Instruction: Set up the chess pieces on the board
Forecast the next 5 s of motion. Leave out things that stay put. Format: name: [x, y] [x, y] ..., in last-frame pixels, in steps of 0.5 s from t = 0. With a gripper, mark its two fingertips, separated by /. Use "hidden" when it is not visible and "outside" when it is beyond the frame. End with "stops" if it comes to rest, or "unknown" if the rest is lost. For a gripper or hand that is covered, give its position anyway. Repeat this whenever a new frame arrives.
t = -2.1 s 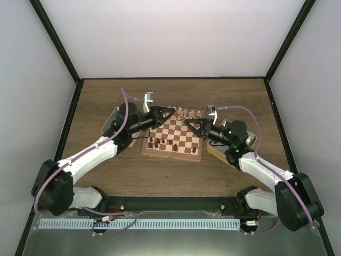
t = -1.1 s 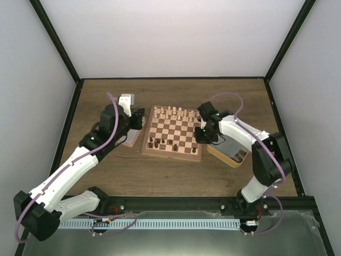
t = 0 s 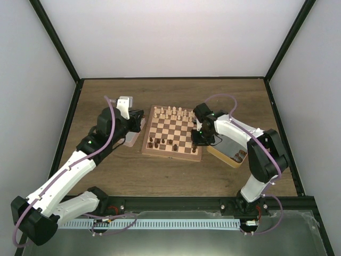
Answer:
dark chess piece: [144, 116] [149, 116] [161, 120] [163, 121] [163, 121] [164, 126] [164, 126] [159, 131] hidden hidden hidden
robot's left gripper: [141, 111]/[142, 111] [146, 111]/[148, 111] [159, 116]/[160, 116] [161, 118]/[162, 118] [158, 113]/[163, 114] [164, 125]/[165, 125] [160, 124]/[161, 124] [155, 129]/[156, 129] [160, 143]/[162, 143] [162, 143]/[164, 144] [163, 145]/[164, 145]
robot's right gripper: [193, 145]/[197, 145] [181, 126]/[188, 126] [157, 131]/[161, 126] [158, 124]/[158, 123] [160, 125]/[161, 124] [162, 130]/[162, 129] [161, 134]/[166, 125] [186, 126]/[198, 125] [200, 123]/[213, 126] stops

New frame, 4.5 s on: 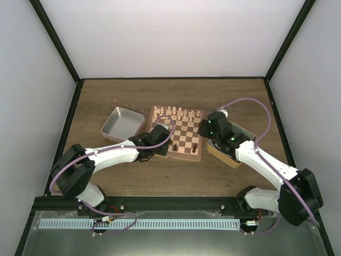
dark chess pawn: hidden hidden hidden hidden hidden hidden hidden [189, 129] [186, 129] [183, 128] [181, 128]
robot's left gripper: [162, 143]/[164, 144] [163, 145]/[164, 145] [161, 145]/[165, 147] [162, 138]/[167, 140] [161, 130]/[167, 132] [161, 131]/[167, 133] [162, 130]/[169, 132] [166, 123]/[177, 126] [178, 126]/[184, 127] [182, 129]/[184, 128] [181, 126]/[183, 124]
robot's right gripper: [200, 123]/[212, 127] [200, 123]/[212, 127] [200, 123]/[212, 127] [211, 123]/[220, 128] [223, 134]/[228, 138] [223, 128]/[224, 129] [225, 125]/[226, 126] [202, 122]/[202, 122] [185, 131]/[185, 130] [182, 129]/[182, 129] [181, 130]/[181, 129]

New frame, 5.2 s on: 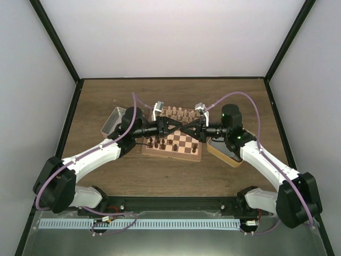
dark chess pawn: [180, 127] [180, 126] [181, 122] [181, 119] [180, 118] [180, 118] [180, 121] [184, 129] [179, 138] [176, 141] [176, 142]
robot's left gripper: [181, 126]/[182, 124] [180, 125]/[181, 124] [181, 120]/[181, 119] [180, 118]/[180, 117] [180, 117]/[181, 116] [180, 116]/[181, 115] [172, 121]/[176, 117] [131, 112]/[144, 110] [121, 114]/[135, 112] [118, 114]/[133, 112] [118, 114]/[132, 112]
robot's right gripper: [181, 129]/[181, 129] [180, 129]/[181, 126] [182, 123]/[184, 122] [183, 120]/[184, 120] [182, 119]/[182, 120] [181, 120]/[182, 121] [180, 120]/[180, 121] [187, 130]/[188, 130] [180, 139]/[181, 139] [178, 141]/[179, 141] [177, 143]/[178, 143]

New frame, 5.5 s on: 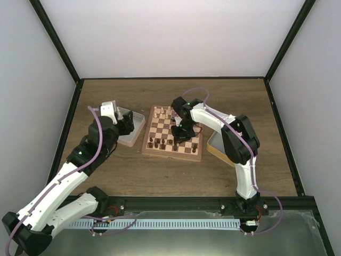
dark chess piece: hidden hidden hidden hidden hidden hidden [216, 124] [194, 129] [176, 132] stops
robot's left gripper: [117, 114]/[132, 112] [117, 114]/[132, 112] [118, 113]/[132, 112] [125, 114]/[140, 113] [128, 114]/[142, 113] [129, 114]/[142, 114] [142, 117]/[154, 118] [161, 129]/[171, 132] [172, 137]/[180, 139] [171, 133]/[177, 134] [173, 131]/[176, 132]
robot's right gripper: [175, 143]/[178, 143] [174, 139]/[179, 138] [198, 118]/[204, 120] [226, 130]/[231, 133] [228, 130]/[232, 133] [230, 128]/[232, 129] [217, 122]/[218, 123] [186, 130]/[187, 132] [175, 130]/[175, 132] stops

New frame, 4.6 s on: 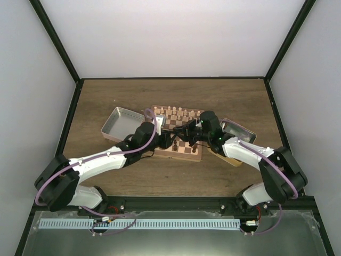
dark chess pawn: [175, 142] [175, 142] [175, 142] [180, 146] [181, 146] [182, 146] [182, 146] [181, 146] stops
dark chess piece: [174, 132] [174, 131] [174, 131] [173, 135] [173, 137] [171, 139] [171, 142] stops
robot's left gripper: [170, 132]/[177, 133] [173, 131]/[175, 131] [173, 131]/[174, 131] [171, 132]/[171, 132] [167, 130]/[169, 130] [162, 127]/[166, 128] [161, 125]/[165, 125] [160, 125]/[165, 126] [160, 125]/[164, 126] [159, 125]/[164, 125] [160, 132]/[167, 133]
robot's right gripper: [173, 129]/[174, 131] [173, 129]/[174, 131] [173, 128]/[174, 131] [174, 130]/[175, 135] [177, 118]/[180, 121] [180, 131]/[185, 132] [182, 139]/[186, 139] [182, 143]/[187, 144] [181, 145]/[185, 145] [181, 144]/[185, 145] [183, 145]/[187, 147]

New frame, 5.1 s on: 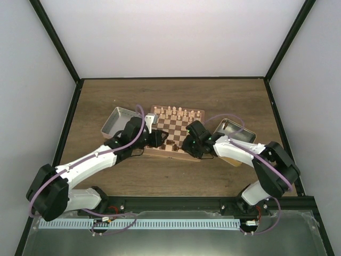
robot's left gripper: [161, 133]/[168, 134] [166, 141]/[172, 142] [170, 144]/[175, 144] [170, 146]/[176, 146] [172, 145]/[177, 146] [174, 144]/[178, 145] [173, 147]/[177, 148] [172, 148]/[177, 149] [173, 145]/[179, 146] [175, 133]/[182, 135] [179, 133]/[181, 134]
robot's right gripper: [183, 147]/[187, 150] [180, 144]/[184, 148] [181, 147]/[184, 150] [180, 146]/[182, 148] [181, 146]/[182, 147] [181, 145]/[182, 146] [181, 145]/[182, 146] [185, 140]/[186, 141] [186, 134]/[187, 135] [182, 126]/[183, 127] [180, 130]/[181, 131]

